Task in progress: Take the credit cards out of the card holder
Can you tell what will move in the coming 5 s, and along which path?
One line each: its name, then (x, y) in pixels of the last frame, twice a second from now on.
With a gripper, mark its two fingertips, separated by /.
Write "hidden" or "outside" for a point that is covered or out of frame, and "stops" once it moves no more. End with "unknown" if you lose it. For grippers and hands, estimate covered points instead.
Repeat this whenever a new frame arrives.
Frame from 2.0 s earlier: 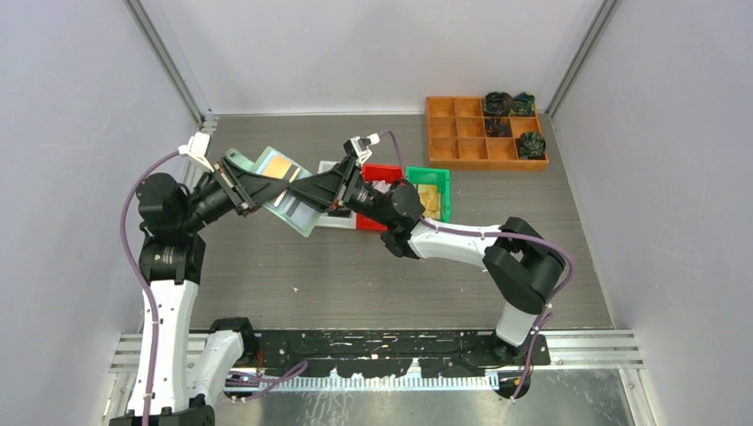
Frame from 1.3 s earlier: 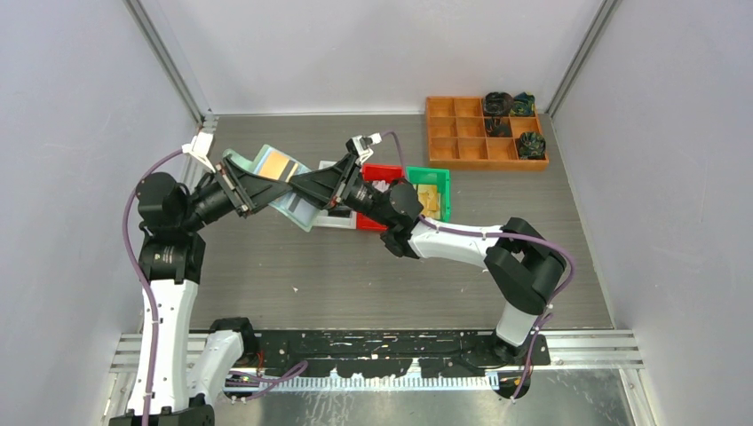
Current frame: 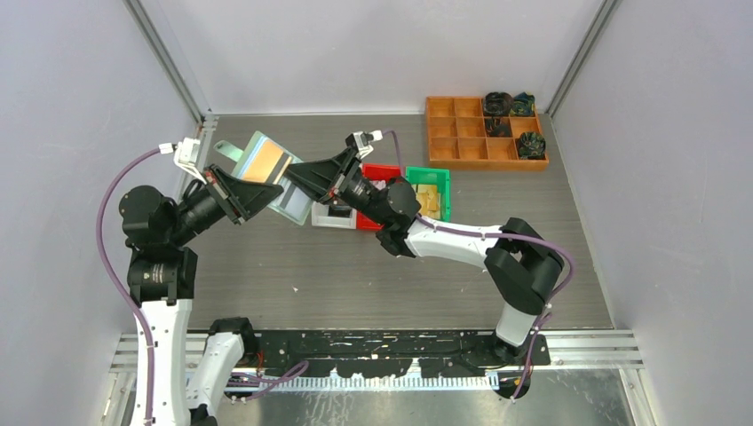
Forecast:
pale green card holder: (275, 178) (285, 194) (290, 201) (291, 202) (298, 216) (306, 232) (312, 237) (313, 236) (308, 224) (302, 209) (301, 204)
orange credit card with black stripe: (265, 167) (276, 182) (279, 189) (280, 189) (283, 207) (289, 226) (293, 233) (294, 232) (293, 221) (291, 207) (290, 201)
robot's left gripper: (280, 186)/(282, 186) (286, 201)/(287, 202) (289, 207)/(290, 208) (290, 207)/(291, 208) (287, 202)/(292, 210) (287, 201)/(291, 208) (291, 220)/(293, 225) (294, 229)/(295, 232) (292, 219)/(293, 220) (287, 206)/(289, 206) (288, 201)/(289, 201)
robot's right gripper: (288, 165)/(285, 168) (332, 171)/(337, 174) (305, 181)/(310, 176) (299, 178)/(298, 176) (291, 189)/(291, 188) (299, 214)/(299, 214) (302, 218)/(302, 217) (303, 219)/(303, 218) (315, 178)/(319, 175) (326, 190)/(327, 192) (306, 204)/(306, 207)

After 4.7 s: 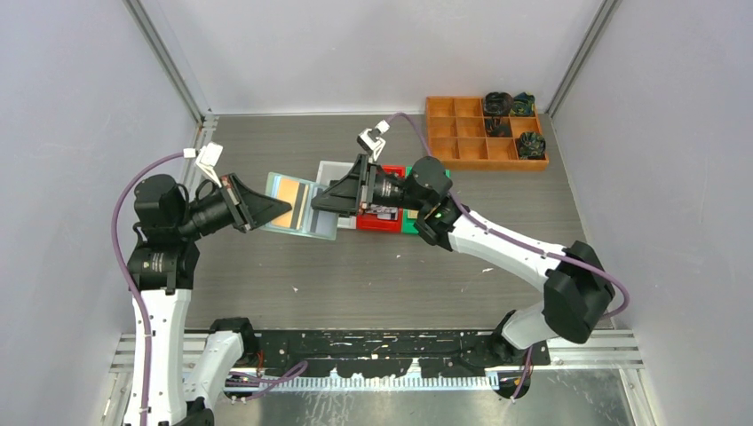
pale green card holder: (301, 206) (300, 201) (297, 194) (300, 197) (303, 201) (302, 199) (294, 193) (293, 190) (299, 200) stops
orange credit card with black stripe: (289, 204) (290, 199) (285, 194) (289, 195) (289, 199) (288, 197) (280, 193) (280, 190) (290, 199) stops
robot's left gripper: (287, 203)/(289, 203) (288, 199)/(289, 199) (285, 193)/(286, 193) (286, 194)/(288, 194) (290, 198)/(290, 198) (288, 199)/(289, 199) (281, 192)/(283, 192) (282, 189)/(284, 189) (292, 198)/(293, 197) stops
robot's right gripper: (312, 200)/(313, 203) (305, 204)/(305, 207) (297, 201)/(297, 202) (302, 199)/(302, 199) (310, 195)/(311, 197) (303, 191)/(304, 192) (289, 186)/(289, 188) (288, 183)/(288, 183) (305, 195)/(305, 195) (314, 196)/(314, 196) (315, 195)/(314, 196)

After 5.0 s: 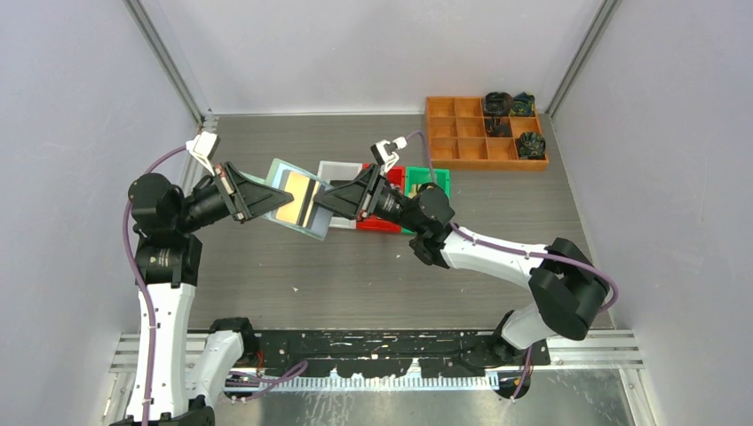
pale green card holder: (298, 200) (299, 197) (300, 200) (303, 201) (301, 205) (302, 208) (301, 211) (301, 217) (301, 220) (303, 223) (308, 228)
orange credit card with black stripe: (295, 200) (297, 197) (323, 200) (410, 171) (424, 199) (423, 201) (421, 206) (421, 206) (421, 206) (421, 206) hidden
robot's left gripper: (292, 195)/(292, 194) (291, 193)/(291, 193) (292, 195)/(292, 195) (290, 197)/(291, 197) (290, 203)/(291, 204) (290, 205)/(291, 206) (290, 206)/(291, 207) (291, 213)/(292, 215) (292, 217)/(292, 218) (283, 213)/(287, 216) (284, 220)/(289, 227)
robot's right gripper: (315, 195)/(313, 196) (306, 194)/(306, 194) (335, 195)/(335, 195) (424, 165)/(424, 165) (430, 198)/(430, 199) (424, 194)/(427, 195) (404, 160)/(427, 166) (339, 198)/(340, 188) (326, 223)/(328, 212) (311, 226)/(312, 225) (314, 224)/(316, 223)

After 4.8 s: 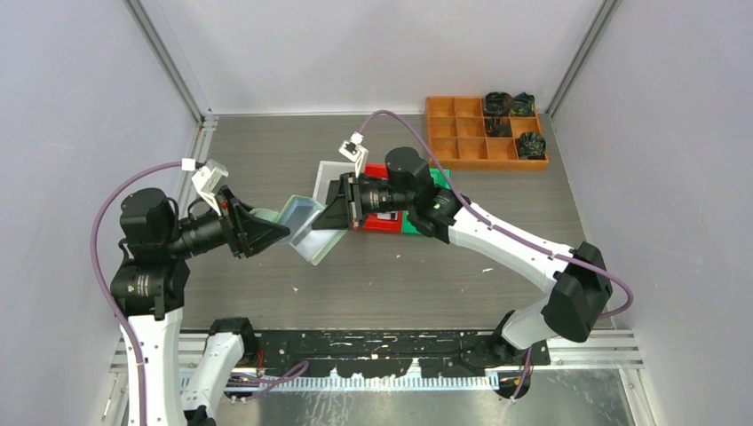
pale green card holder: (308, 228) (308, 228) (305, 226) (301, 221) (303, 224) (306, 228) (307, 222) (304, 215) (301, 208) (302, 208) (307, 215)
robot's left gripper: (283, 219)/(289, 226) (281, 218)/(288, 225) (273, 215)/(285, 223) (283, 219)/(287, 222) (286, 220)/(287, 221) (287, 227)/(288, 229) (290, 217)/(290, 218) (290, 212)/(290, 214) (289, 208)/(289, 209) (289, 208)/(289, 209) (290, 214)/(290, 216)
robot's right gripper: (314, 224)/(315, 223) (315, 225)/(316, 224) (316, 226)/(317, 226) (316, 228)/(317, 227) (334, 242)/(339, 228) (369, 216)/(378, 194) (345, 226)/(347, 216) (342, 222)/(342, 219) (333, 212)/(334, 210) (334, 213)/(334, 211) (333, 207)/(333, 195)

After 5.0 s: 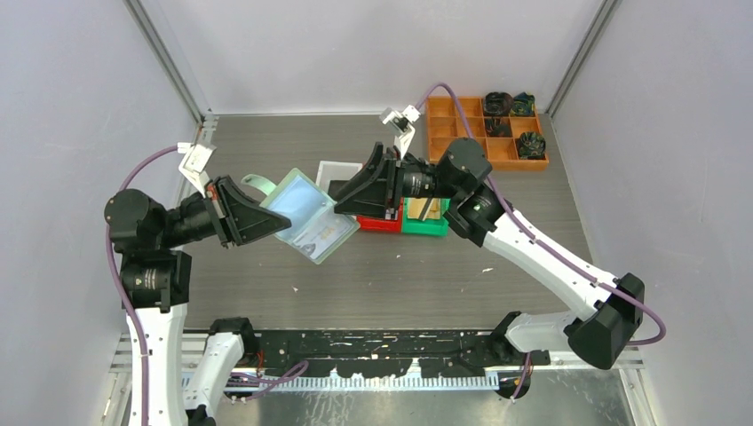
pale green card holder: (307, 215) (307, 213) (312, 231) (308, 212) (300, 190) (300, 191) (304, 205) (298, 228) (295, 244) (299, 248) (303, 249)
robot's left gripper: (290, 215)/(290, 216) (291, 212)/(291, 213) (294, 230)/(294, 231) (291, 222)/(298, 236) (294, 226)/(297, 233) (295, 223)/(296, 224) (291, 234)/(292, 237) (271, 241)/(273, 245) (264, 251)/(265, 255) (267, 249)/(268, 253) (271, 243)/(276, 266)
robot's right gripper: (334, 208)/(333, 197) (338, 223)/(337, 209) (307, 221)/(307, 217) (303, 205)/(304, 204) (304, 180)/(304, 179) (313, 180)/(315, 177) (329, 179)/(331, 173) (323, 201)/(329, 184) (302, 242)/(310, 217) (300, 255)/(308, 230) (307, 245)/(308, 243)

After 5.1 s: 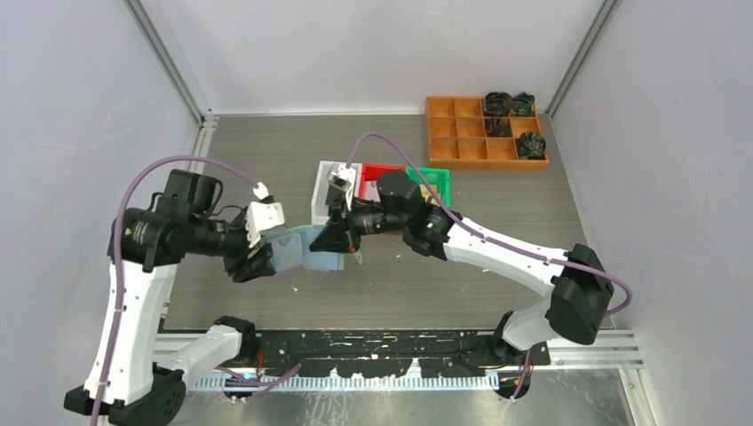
pale green card holder: (305, 249) (307, 244) (312, 248) (314, 253) (315, 257) (315, 258) (322, 250) (329, 242) (325, 238) (313, 239) (302, 240)
robot's left gripper: (272, 247)/(277, 270) (283, 258)/(285, 263) (293, 246)/(295, 256) (299, 245)/(299, 248) (301, 248)/(301, 251) (301, 248)/(302, 251) (301, 245)/(301, 250) (300, 246)/(301, 258) (296, 239)/(301, 264) (280, 227)/(299, 260) (277, 229)/(299, 262)
robot's right gripper: (311, 245)/(311, 244) (315, 242)/(315, 240) (323, 248)/(322, 246) (329, 256)/(327, 250) (331, 245)/(327, 232) (325, 256)/(325, 254) (321, 253)/(321, 252) (324, 239)/(324, 238) (325, 231)/(325, 230) (308, 235)/(309, 234) (308, 231)/(310, 230)

